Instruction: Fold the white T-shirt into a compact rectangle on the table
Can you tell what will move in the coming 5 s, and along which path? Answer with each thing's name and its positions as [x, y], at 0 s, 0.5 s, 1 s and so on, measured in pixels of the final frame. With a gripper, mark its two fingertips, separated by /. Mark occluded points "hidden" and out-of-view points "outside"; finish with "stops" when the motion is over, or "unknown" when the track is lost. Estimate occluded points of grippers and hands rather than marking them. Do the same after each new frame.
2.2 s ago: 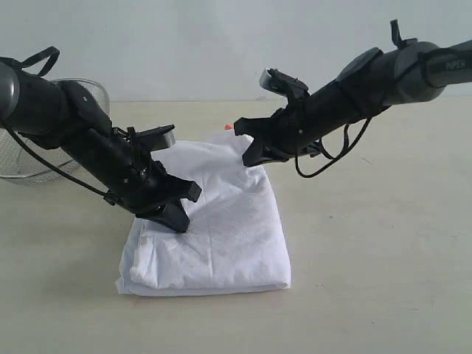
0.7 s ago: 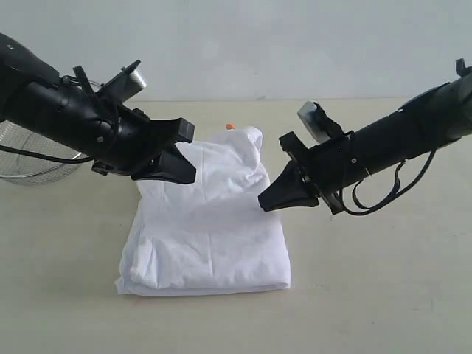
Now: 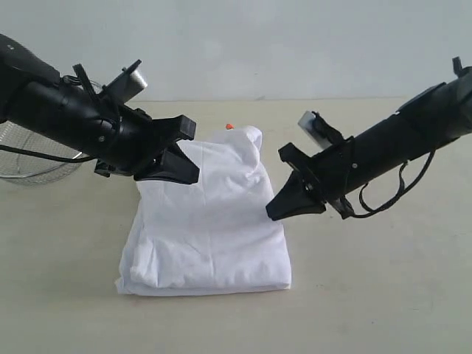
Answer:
white T-shirt: [208, 220] [208, 220] [208, 220] [208, 220] [202, 221] [196, 222] [195, 223] [195, 223] [192, 223] [206, 221] [238, 195]
robot's left gripper: [195, 177]/[197, 177] [195, 177]/[198, 176] [196, 178]/[198, 177] [192, 194]/[195, 193] [185, 200]/[187, 200] [183, 217]/[185, 217] [177, 238]/[179, 238] [176, 240]/[179, 240] [176, 240]/[179, 240] [177, 241]/[179, 241] [178, 210]/[180, 210]
robot's right gripper: [266, 213]/[266, 213] [265, 266]/[265, 266] [263, 224]/[263, 224] [256, 200]/[286, 209] [235, 206]/[264, 221] [238, 215]/[258, 225] [238, 215]/[258, 225] [237, 215]/[257, 226] [217, 223]/[237, 230] [236, 221]/[241, 224] [272, 182]/[276, 183]

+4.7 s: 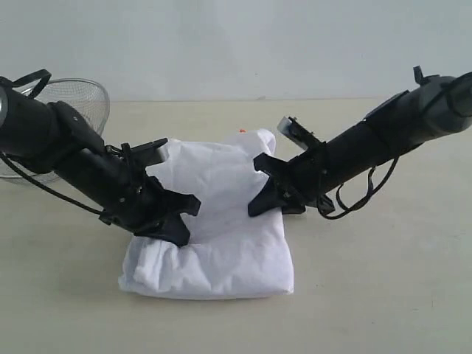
white T-shirt: [212, 221] [251, 186] [283, 167] [315, 158] [336, 157] [341, 156] [348, 155] [358, 154] stops
robot's left gripper: [180, 242]/[183, 242] [176, 177]/[179, 177] [161, 107]/[164, 107] stops
robot's right gripper: [252, 211]/[256, 213] [284, 163]/[287, 165] [319, 155]/[323, 156] [350, 149]/[353, 150] [372, 150]/[375, 152] [373, 150]/[377, 151] [377, 151]/[381, 153] [389, 150]/[393, 152] [389, 150]/[393, 151] [385, 147]/[398, 151] [385, 145]/[404, 151]

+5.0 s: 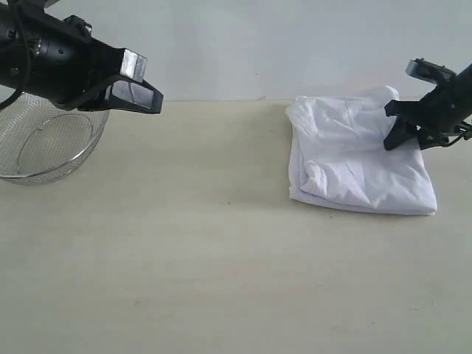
robot's left gripper: [159, 104]/[162, 104] [159, 105]/[161, 104] [159, 105]/[161, 105] [160, 111]/[162, 111] stops
robot's right gripper: [385, 145]/[404, 151] [386, 141]/[417, 150] [394, 126]/[403, 130] [395, 174]/[395, 174] [394, 131]/[394, 131] [390, 113]/[390, 113] [384, 127]/[384, 127] [377, 97]/[378, 97] [392, 131]/[392, 131] [415, 196]/[415, 197] [406, 147]/[406, 147]

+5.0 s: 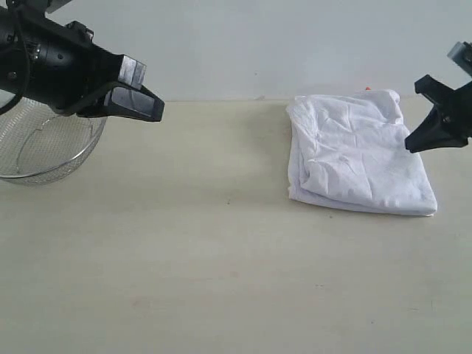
robot's left gripper: [160, 112]/[163, 112] [159, 102]/[162, 102] [160, 83]/[163, 82] [140, 41]/[143, 40] [137, 50]/[140, 50] [136, 48]/[139, 47] [134, 41]/[137, 40] outside outside outside outside
robot's right gripper: [406, 147]/[406, 147] [379, 156]/[379, 156] [317, 143]/[317, 143] [255, 166]/[255, 166] [255, 172]/[255, 172] stops

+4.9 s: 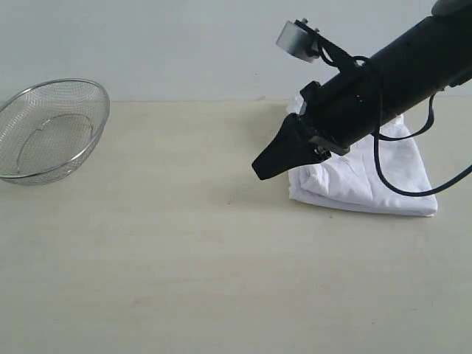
robot's right gripper: [254, 171]/[254, 171] [252, 172]/[253, 172] [252, 172]/[252, 172] [253, 170]/[253, 170] [324, 103]/[324, 103] outside outside outside outside stops

